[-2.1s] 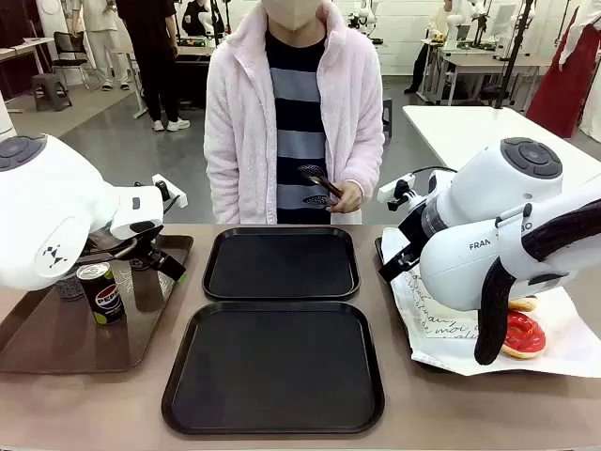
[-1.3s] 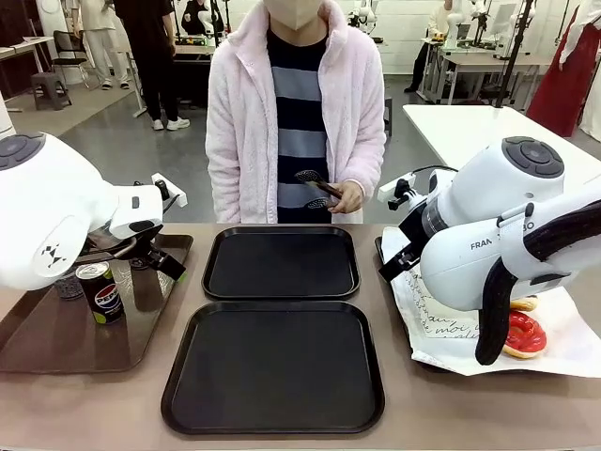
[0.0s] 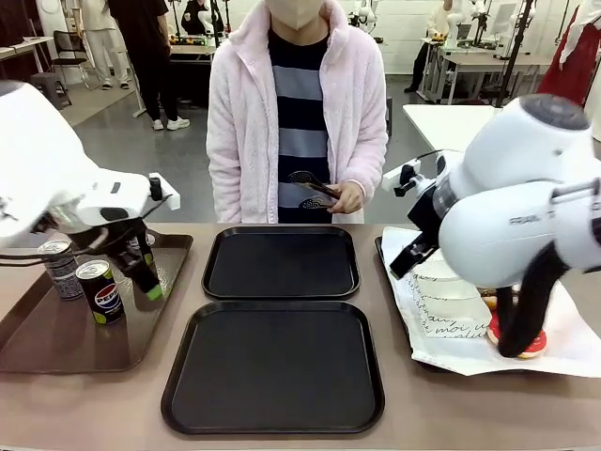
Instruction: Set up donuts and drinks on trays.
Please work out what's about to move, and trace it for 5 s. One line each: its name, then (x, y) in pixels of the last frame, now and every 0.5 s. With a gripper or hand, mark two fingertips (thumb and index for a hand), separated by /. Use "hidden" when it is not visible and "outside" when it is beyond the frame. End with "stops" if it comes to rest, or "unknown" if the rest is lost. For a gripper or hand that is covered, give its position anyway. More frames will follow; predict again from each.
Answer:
metal tongs: (319, 192) (322, 192) (322, 193) (322, 193) (322, 192) (323, 192) (337, 192) (414, 198) (513, 216) (502, 227) (490, 209)
yellow frosted donut: hidden (479, 258) (479, 258) (479, 258) (479, 258) (479, 258) (479, 258) (479, 258) (479, 258) (481, 250) (491, 211)
hand on the right: (330, 187)/(327, 210) (332, 188)/(329, 210) (332, 188)/(330, 211) (333, 188)/(330, 211) (334, 188)/(331, 211) (334, 188)/(331, 211) (347, 188)/(344, 210) (418, 190)/(421, 207) (505, 201)/(527, 211) (501, 212)/(519, 221) (482, 199)/(501, 201)
robot's left gripper: (152, 296)/(129, 268) (86, 286)/(62, 252) (91, 293)/(67, 260) (63, 234)/(54, 234) (1, 197)/(16, 227) outside outside outside outside outside (47, 245)/(13, 240)
robot's right gripper: (432, 253)/(400, 277) (504, 244)/(470, 281) (506, 246)/(472, 282) (535, 254)/(515, 251) outside outside outside outside stops

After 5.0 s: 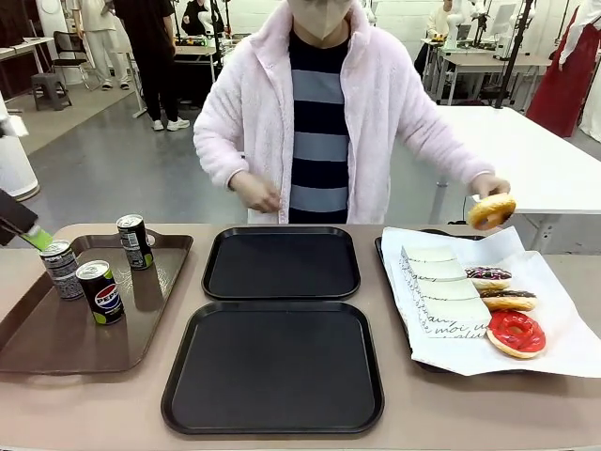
black Pepsi can: (101, 292) (101, 292) (101, 292) (101, 292) (101, 292) (101, 292) (101, 292) (101, 292) (100, 292) (98, 291) (88, 264)
metal tongs: (490, 209) (457, 199) (424, 190) (367, 184) (326, 187) (339, 180) (353, 185) (367, 189) (346, 191) (325, 192) (345, 200)
yellow frosted donut: (491, 211) (455, 196) (418, 180) (347, 174) (279, 195) (285, 223) (310, 301) (334, 379) stops
white paper box with script: (432, 263) (385, 247) (339, 231) (280, 220) (278, 218) (286, 237) (308, 312) (331, 388) stops
hand on the left: (279, 195)/(279, 207) (287, 199)/(285, 212) (294, 202)/(291, 217) (261, 200)/(266, 219) (259, 198)/(263, 218) (264, 214)/(268, 235) (283, 275)/(281, 299) (302, 335)/(294, 362) (271, 272)/(266, 290) (239, 208)/(238, 218) (239, 194)/(238, 202)
hand on the right: (482, 199)/(501, 201) (452, 193)/(463, 202) (422, 187)/(425, 203) (375, 180)/(372, 200) (338, 184)/(334, 198) (348, 183)/(343, 202) (353, 183)/(352, 202) (358, 183)/(362, 202) (344, 187)/(343, 207) (330, 190)/(325, 211) (349, 195)/(350, 217)
robot's left gripper: (47, 245)/(13, 240) (88, 248)/(44, 241) (104, 263)/(58, 259) (104, 258)/(57, 254) (104, 259)/(56, 255) (111, 272)/(60, 272) (121, 275)/(72, 277) (121, 281)/(73, 284) (101, 287)/(98, 287) (114, 284)/(84, 286) (104, 249)/(73, 251)

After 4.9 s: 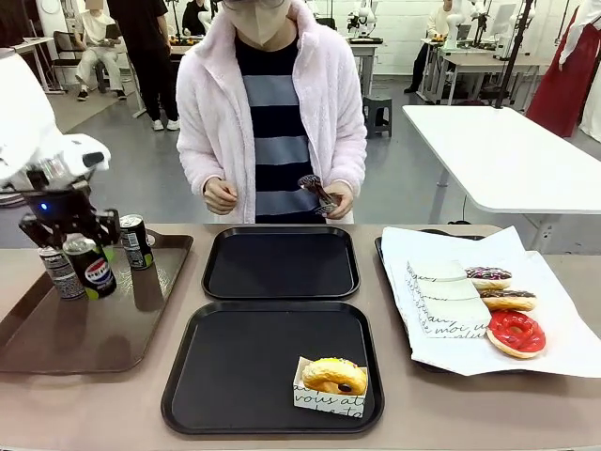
black Pepsi can: (90, 267) (77, 255) (90, 260) (118, 277) (174, 319) (216, 332) (229, 334) (241, 336) stops
metal tongs: (320, 195) (446, 217) (498, 229) (501, 236) (464, 200) (453, 190) (399, 185) (346, 180) (337, 184) (372, 176) (377, 174)
pink-sprinkled chocolate donut: (488, 278) (488, 278) (489, 273) (490, 265) (469, 207) (454, 195) (378, 189) (303, 183) (294, 200) (314, 238) (327, 264)
white paper box with script: (438, 280) (438, 280) (438, 280) (438, 280) (438, 280) (436, 278) (363, 245) (291, 212) (293, 210) (312, 252) (326, 272)
hand on the left: (236, 195)/(235, 202) (252, 193)/(251, 201) (265, 192)/(264, 200) (277, 190)/(275, 199) (389, 241)/(392, 256) (407, 262)/(416, 278) (339, 228)/(344, 243) (271, 194)/(271, 208) (272, 194)/(271, 208) (289, 236)/(290, 253) (298, 255)/(292, 271)
hand on the right: (328, 192)/(325, 215) (434, 210)/(450, 225) (481, 221)/(504, 231) (490, 226)/(510, 235) (456, 194)/(473, 195) (443, 185)/(462, 187) (403, 180)/(411, 188) (363, 176)/(361, 190) (353, 179)/(351, 192) (367, 183)/(362, 200) (371, 182)/(367, 197)
robot's left gripper: (109, 259)/(78, 261) (92, 238)/(58, 239) (92, 239)/(59, 240) (135, 265)/(103, 264) (192, 310)/(162, 303) (237, 329)/(209, 317) (257, 327)/(231, 315) (264, 335)/(230, 320) (267, 335)/(225, 317) (248, 313)/(201, 296) (193, 268)/(141, 260)

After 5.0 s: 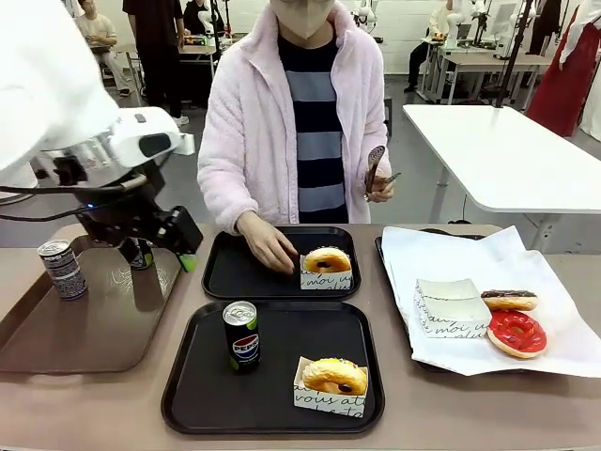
metal tongs: (377, 174) (361, 177) (344, 180) (343, 184) (407, 194) (487, 235) (520, 266) (500, 250) (446, 206) (422, 194) (422, 193)
chocolate frosted donut: (508, 301) (508, 301) (508, 301) (508, 301) (508, 301) (508, 301) (508, 301) (493, 276) (451, 215) (431, 196) (429, 193)
white paper box with script: (447, 299) (447, 299) (447, 299) (447, 299) (447, 299) (447, 299) (447, 299) (442, 298) (440, 298) (439, 294) (437, 288)
hand on the left: (298, 255)/(292, 271) (279, 232)/(275, 246) (261, 210)/(258, 222) (249, 193)/(248, 202) (261, 192)/(260, 201) (267, 192)/(266, 202) (265, 192)/(264, 202) (268, 192)/(267, 201) (329, 198)/(327, 211) (400, 240)/(403, 258) (420, 268)/(429, 288)
hand on the right: (371, 182)/(367, 197) (358, 183)/(353, 200) (345, 184)/(339, 203) (346, 185)/(342, 205) (405, 189)/(413, 206) (474, 225)/(496, 234) (504, 253)/(530, 256) (486, 239)/(507, 239) (435, 203)/(452, 205) (412, 191)/(425, 196) (410, 189)/(424, 195)
robot's left gripper: (193, 268)/(141, 260) (167, 263)/(114, 260) (170, 251)/(117, 249) (97, 189)/(46, 200) (57, 199)/(0, 207) (57, 196)/(0, 205) (64, 220)/(9, 227) (73, 236)/(22, 243) (76, 251)/(25, 259) (82, 259)/(33, 267) (69, 269)/(61, 271)

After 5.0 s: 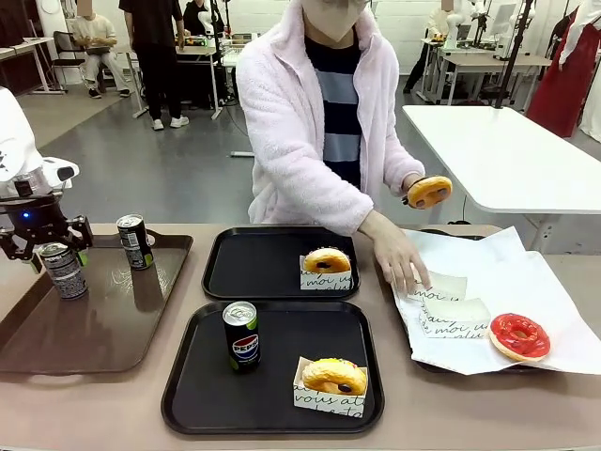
black Pepsi can: (64, 270) (58, 264) (50, 251) (39, 240) (135, 253) (172, 256) (130, 261) (87, 265) (91, 266) (158, 257) (182, 255)
metal tongs: (422, 193) (420, 186) (393, 173) (332, 161) (326, 168) (357, 163) (348, 167) (340, 170) (332, 172) (342, 170) (372, 170)
chocolate frosted donut: (429, 193) (426, 180) (386, 163) (298, 153) (279, 180) (300, 211) (311, 224) (322, 237) stops
white paper box with script: (437, 288) (405, 245) (331, 191) (279, 188) (281, 193) (303, 222) (313, 233) (323, 245) stops
hand on the left: (420, 268)/(429, 288) (383, 229)/(387, 250) (311, 180)/(313, 198) (261, 173)/(263, 192) (259, 179)/(264, 195) (282, 211)/(288, 228) (260, 206)/(263, 220) (237, 200)/(238, 211) (233, 197)/(234, 208) (270, 192)/(269, 204) (374, 246)/(376, 264)
hand on the right: (410, 189)/(424, 195) (408, 185)/(418, 194) (389, 177)/(391, 189) (349, 164)/(347, 177) (341, 167)/(338, 178) (368, 169)/(365, 186) (358, 172)/(356, 189) (348, 174)/(346, 193) (340, 177)/(338, 195) (346, 171)/(346, 191) (365, 169)/(369, 186)
robot's left gripper: (69, 269)/(61, 271) (68, 266)/(60, 268) (61, 238)/(27, 242) (61, 234)/(24, 238) (150, 248)/(119, 251) (190, 252)/(161, 255) (100, 263)/(68, 260) (99, 264)/(66, 261) (107, 265)/(76, 261) (175, 260)/(150, 254) (210, 254)/(189, 248)

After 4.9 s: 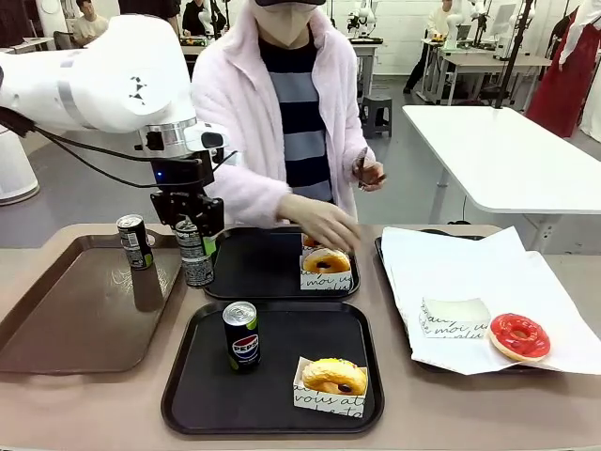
black Pepsi can: (194, 253) (131, 266) (110, 279) (110, 280) (142, 272) (202, 247) (217, 244) (169, 242) (135, 241) (147, 242) (194, 245)
metal tongs: (366, 169) (397, 171) (399, 192) (470, 257) (479, 263) (381, 177) (343, 161) (358, 156) (369, 157) (361, 164) (332, 166)
red frosted donut: (519, 337) (519, 337) (519, 337) (519, 337) (486, 302) (351, 180) (295, 181) (313, 238) (323, 291) (324, 318) (324, 318)
white paper box with script: (455, 319) (455, 319) (396, 235) (303, 201) (271, 191) (287, 194) (294, 202) (315, 257) (326, 305) (325, 327) (325, 327)
hand on the left: (359, 231)/(359, 248) (436, 305)/(445, 329) (375, 234)/(378, 253) (282, 193)/(285, 211) (248, 179)/(253, 198) (264, 184)/(270, 202) (270, 189)/(276, 207) (288, 235)/(291, 259) (297, 267)/(295, 290) (277, 251)/(273, 265) (239, 198)/(234, 207)
hand on the right: (362, 169)/(364, 187) (380, 168)/(389, 183) (387, 180)/(397, 197) (447, 239)/(465, 252) (459, 247)/(480, 256) (393, 174)/(393, 191) (356, 158)/(353, 173) (364, 162)/(359, 178) (367, 166)/(361, 183) (355, 171)/(350, 187) (333, 173)/(327, 191)
robot's left gripper: (209, 253)/(187, 247) (146, 267)/(126, 260) (125, 277)/(106, 270) (124, 279)/(105, 272) (144, 277)/(126, 270) (216, 246)/(199, 238) (243, 247)/(228, 237) (220, 247)/(206, 236) (136, 241)/(126, 228) (138, 244)/(128, 230) (199, 247)/(186, 235)

